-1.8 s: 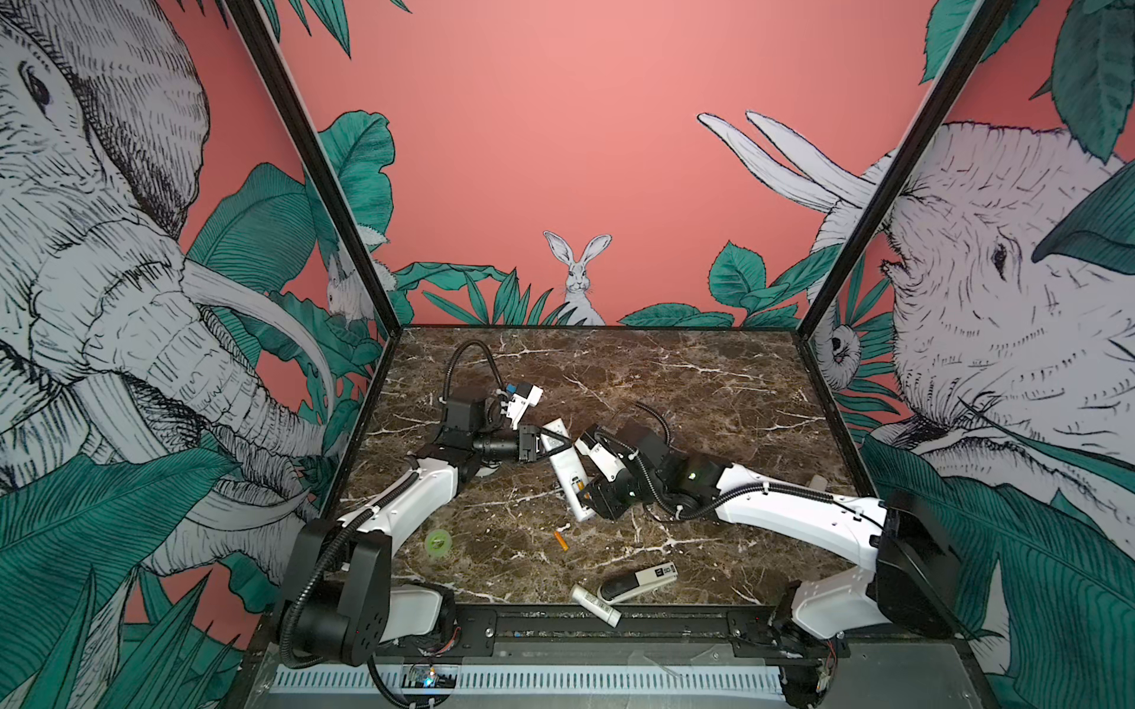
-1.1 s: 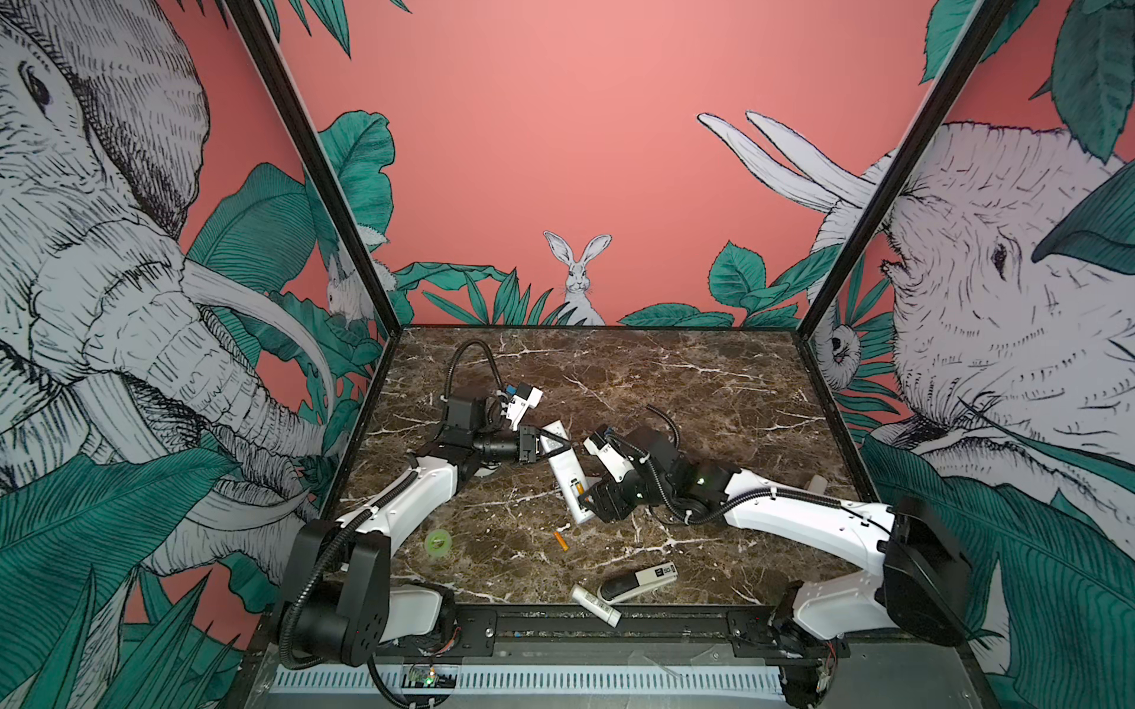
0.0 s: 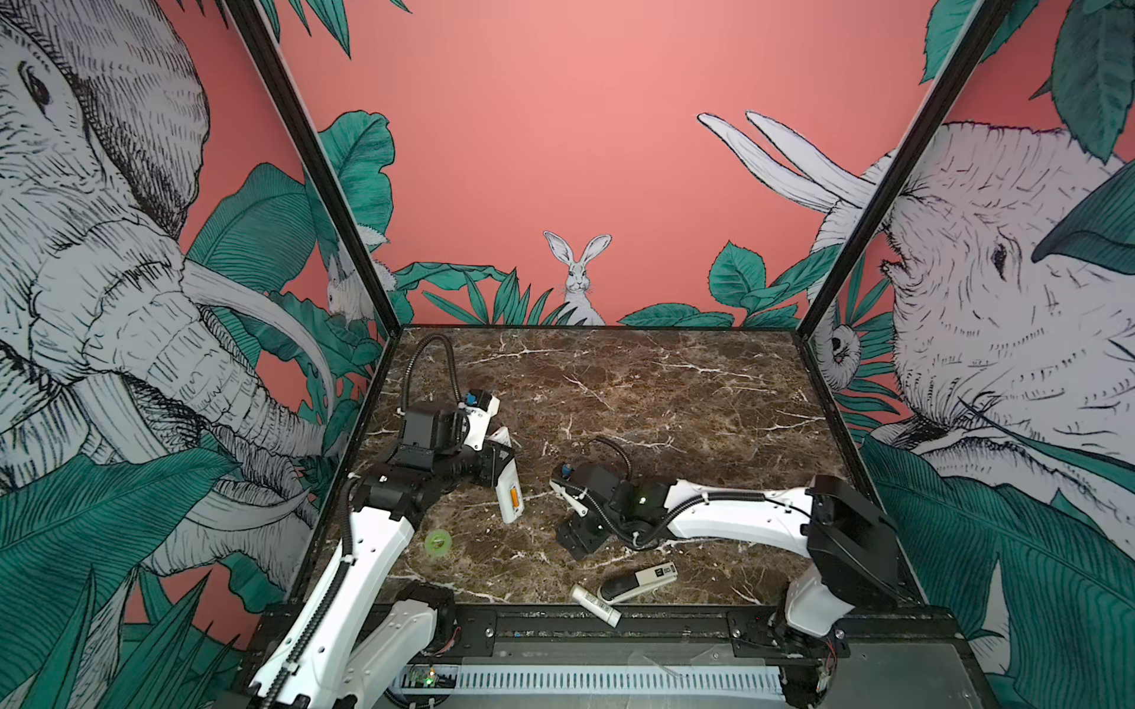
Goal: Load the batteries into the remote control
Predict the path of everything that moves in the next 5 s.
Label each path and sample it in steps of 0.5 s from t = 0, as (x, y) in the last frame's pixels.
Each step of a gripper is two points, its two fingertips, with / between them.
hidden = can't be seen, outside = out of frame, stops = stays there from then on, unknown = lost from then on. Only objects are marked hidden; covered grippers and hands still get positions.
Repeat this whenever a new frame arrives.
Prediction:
white remote control: (505, 475) (490, 480) (490, 480) (497, 482) (519, 479) (551, 467) (557, 461) (557, 456) (557, 458) (557, 464) (556, 467)
orange battery: (514, 500) (495, 503) (495, 503) (505, 506) (530, 502) (567, 488) (573, 484) hidden (569, 482) (569, 489) (569, 494)
robot's left gripper: (507, 451)/(514, 453) (490, 456)/(497, 457) (490, 456)/(498, 457) (497, 458)/(504, 459) (521, 456)/(527, 457) (547, 442)/(550, 441) (554, 435)/(555, 434) (553, 430)/(554, 428) (554, 432)/(555, 430) (553, 439)/(554, 437) (552, 442)/(554, 440)
robot's right gripper: (558, 540)/(587, 515) (552, 540)/(567, 526) (554, 540)/(563, 532) (556, 537)/(559, 535) (564, 513)/(567, 510) (573, 479)/(576, 476) (563, 470)/(566, 467) (565, 475)/(568, 471) (570, 478)/(582, 462) (562, 469)/(572, 457) (561, 481)/(568, 472)

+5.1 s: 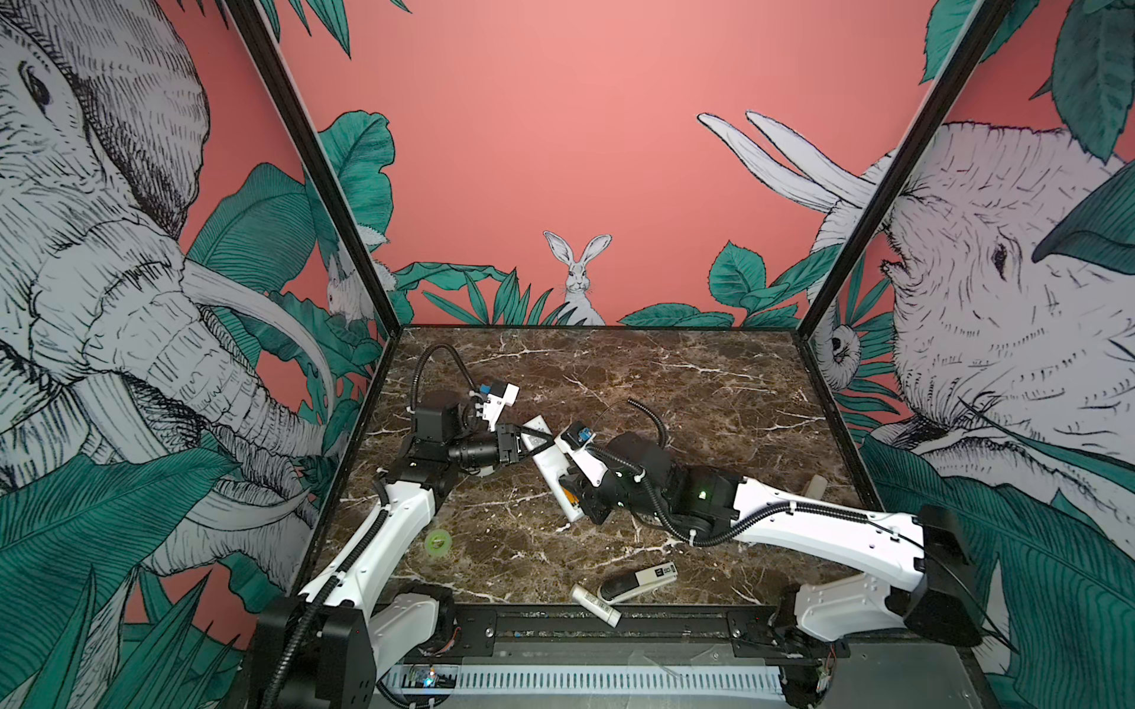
white remote control: (555, 468) (554, 466) (550, 459) (550, 459) (553, 458) (553, 457) (553, 456) (553, 455) (550, 450) (553, 448) (548, 440)
orange battery: (571, 493) hidden hidden (566, 478) (570, 479) (571, 478) (571, 476) (571, 474) (569, 470) (573, 470) (566, 459)
orange battery: (569, 495) hidden hidden (563, 480) (565, 481) (566, 480) (566, 478) (567, 476) (566, 471) (569, 471) (562, 461)
robot's left gripper: (552, 442)/(554, 441) (550, 441)/(553, 440) (548, 433)/(550, 431) (547, 432)/(549, 431) (547, 435)/(549, 433) (548, 430)/(549, 429) (547, 430)/(549, 429) (547, 429)/(549, 427) (546, 424)/(548, 423) (547, 422)/(549, 420) (544, 415)/(545, 413)
robot's right gripper: (560, 482)/(567, 474) (559, 482)/(561, 480) (559, 477)/(561, 475) (561, 480)/(569, 471) (569, 466)/(594, 447) (560, 469)/(579, 462) (557, 466)/(574, 461) stops

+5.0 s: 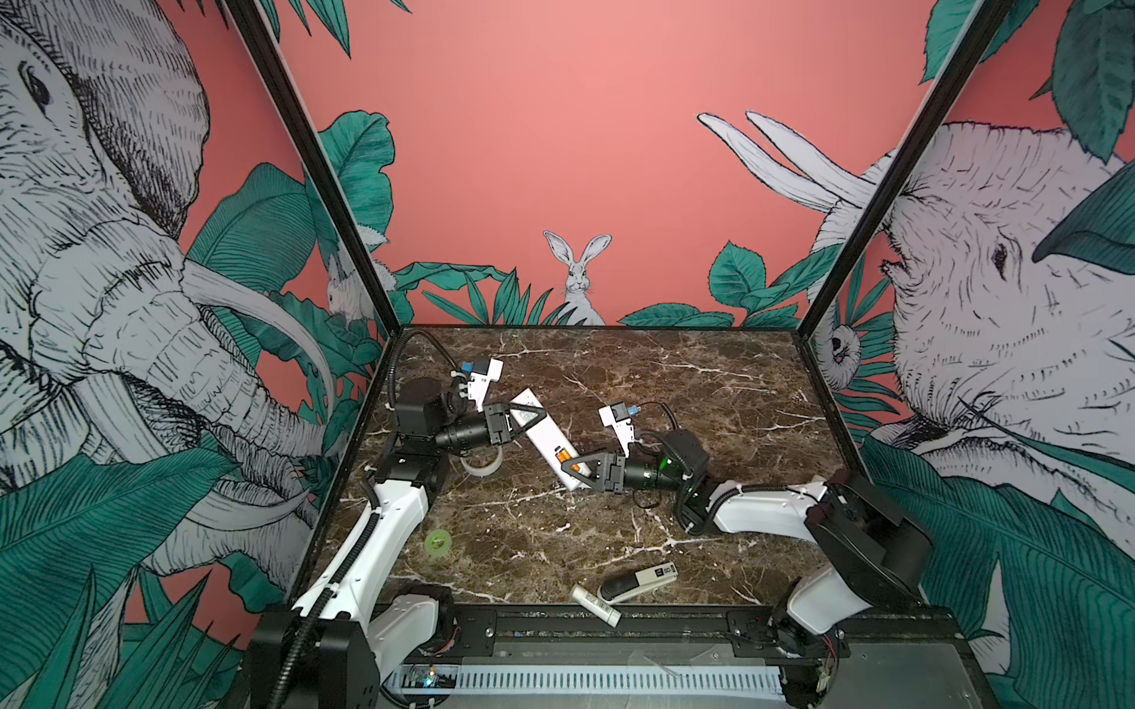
white remote control: (548, 440) (548, 441) (548, 443) (548, 448) (536, 472) (527, 482) stops
orange battery: (566, 459) (566, 460) (566, 463) (566, 470) (551, 495) (539, 507) stops
orange battery: (562, 461) (562, 462) (562, 465) (562, 471) (546, 497) (536, 507) stops
white battery cover: hidden hidden hidden hidden (587, 482) (587, 482) (587, 482) (587, 482) (582, 473) (567, 459) (567, 459)
robot's left gripper: (544, 415)/(545, 413) (544, 416)/(546, 414) (544, 418)/(545, 417) (543, 423)/(545, 422) (533, 446)/(537, 445) (524, 458)/(529, 458) stops
robot's right gripper: (564, 468)/(566, 465) (567, 471)/(569, 468) (569, 472)/(569, 470) (574, 474)/(578, 472) (588, 479)/(603, 472) (591, 497)/(609, 480) (599, 498)/(616, 479) (599, 491)/(619, 474) (591, 476)/(612, 459) (578, 451)/(600, 436) (567, 455)/(592, 447)

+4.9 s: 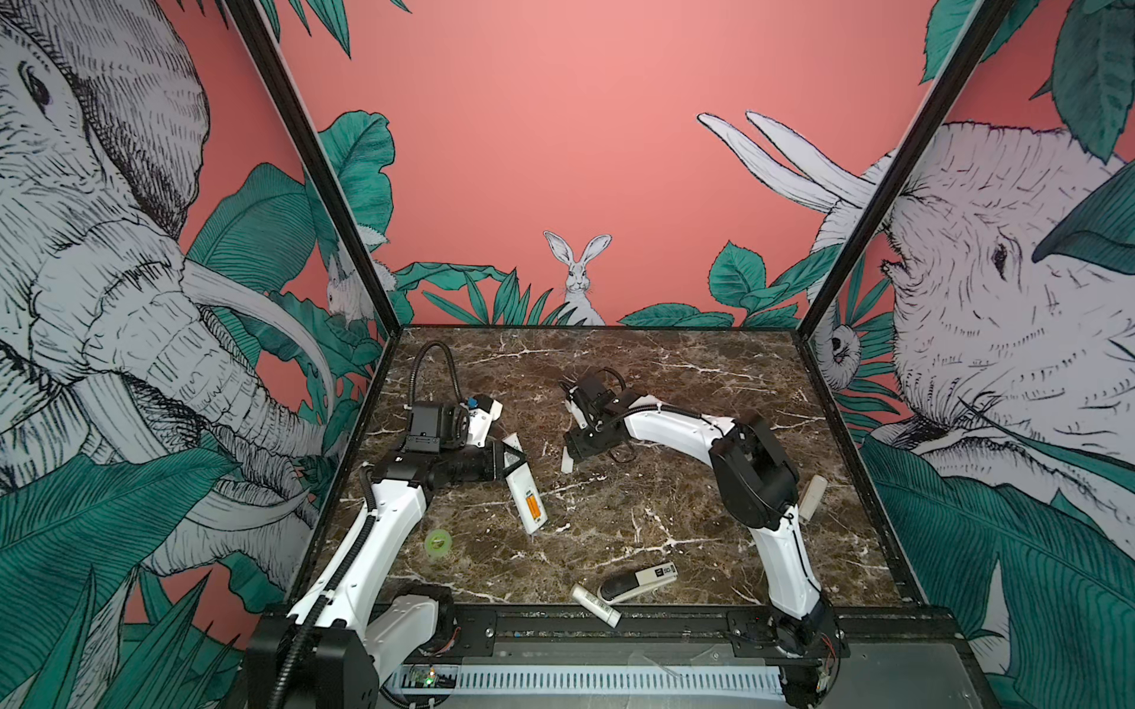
white remote control: (523, 484) (523, 484) (523, 484) (523, 484) (523, 484) (524, 484) (531, 483) (542, 478) (546, 465) (548, 457) (546, 456)
orange battery: (536, 507) (536, 507) (536, 507) (536, 507) (536, 507) (537, 507) (544, 506) (558, 499) (564, 486) (567, 479) hidden
orange battery: (530, 509) (530, 509) (530, 509) (530, 509) (530, 509) (532, 509) (540, 508) (553, 501) (560, 488) (564, 480) hidden
robot's left gripper: (521, 459)/(526, 459) (520, 459)/(526, 458) (521, 459)/(526, 458) (521, 459)/(526, 458) (521, 459)/(526, 458) (521, 459)/(526, 458) (526, 460)/(531, 459) (538, 453)/(541, 451) (543, 434)/(545, 433) stops
robot's right gripper: (569, 452)/(594, 444) (553, 458)/(578, 450) (562, 466)/(585, 458) (576, 461)/(596, 454) (570, 456)/(584, 449) (577, 457)/(586, 453) (600, 474)/(608, 469) (574, 455)/(582, 449) (569, 467)/(576, 461) (563, 472)/(571, 465) (560, 477)/(567, 469)

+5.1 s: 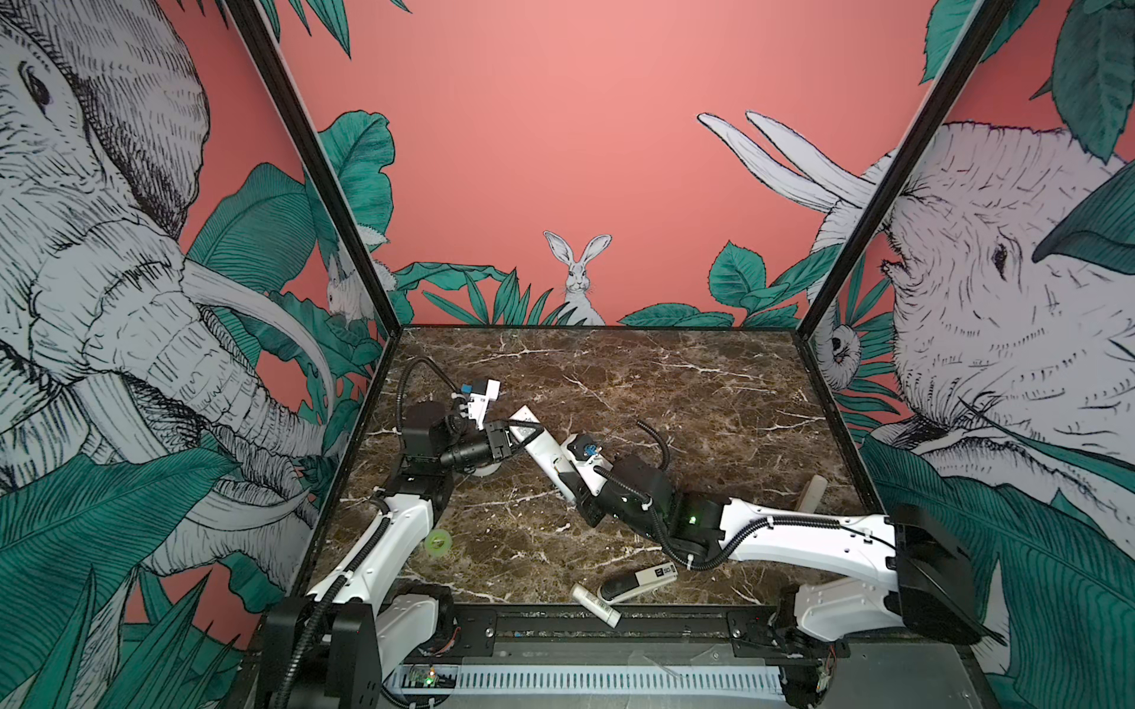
white remote control: (546, 456) (546, 455) (546, 454) (547, 454) (548, 454) (547, 456) (546, 461) (545, 459) (543, 458) (564, 445) (580, 431)
robot's left gripper: (541, 430)/(543, 429) (540, 430)/(542, 428) (541, 428)/(543, 427) (541, 430)/(543, 429) (542, 430)/(544, 429) (542, 433)/(544, 432) (540, 436)/(542, 435) (539, 436)/(541, 434) (539, 435)/(541, 433) (537, 424)/(545, 420) (572, 413)/(577, 424)
robot's right gripper: (559, 477)/(567, 468) (558, 479)/(570, 466) (566, 478)/(587, 456) (571, 469)/(590, 453) (562, 477)/(572, 469) (565, 469)/(574, 462) (559, 485)/(579, 465) (547, 500)/(568, 478) (553, 495)/(569, 479) (564, 492)/(579, 477) (573, 482)/(581, 473)

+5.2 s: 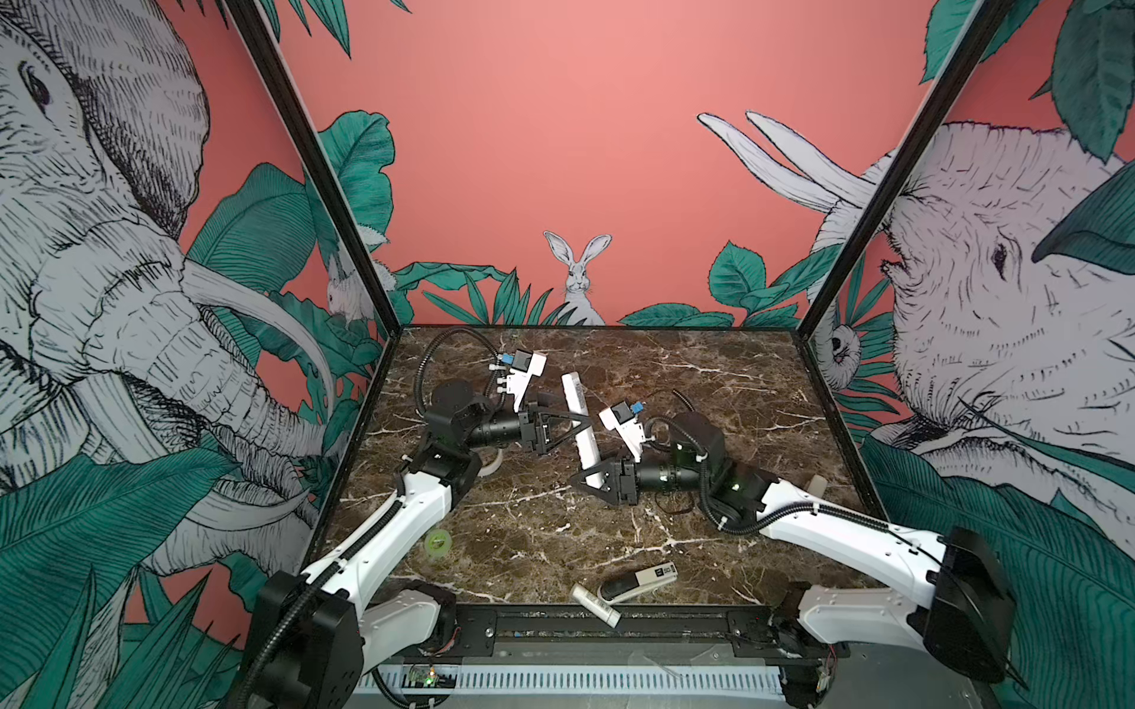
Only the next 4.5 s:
white remote control: (582, 427) (585, 430) (588, 434) (591, 438) (594, 449) stops
robot's left gripper: (584, 406)/(589, 421) (593, 406)/(594, 414) (594, 405)/(601, 408) (588, 421)/(607, 422) (584, 435)/(604, 438) (593, 439)/(614, 441) (577, 426)/(609, 432) (468, 410)/(514, 418) (418, 433)/(463, 429) (430, 424)/(472, 423)
robot's right gripper: (572, 483)/(578, 475) (575, 482)/(578, 474) (595, 485)/(609, 473) (627, 504)/(653, 488) (648, 515)/(674, 497) (658, 522)/(685, 502) (663, 509)/(693, 490) (675, 461)/(717, 446) (708, 455)/(751, 445) (718, 431)/(761, 426)

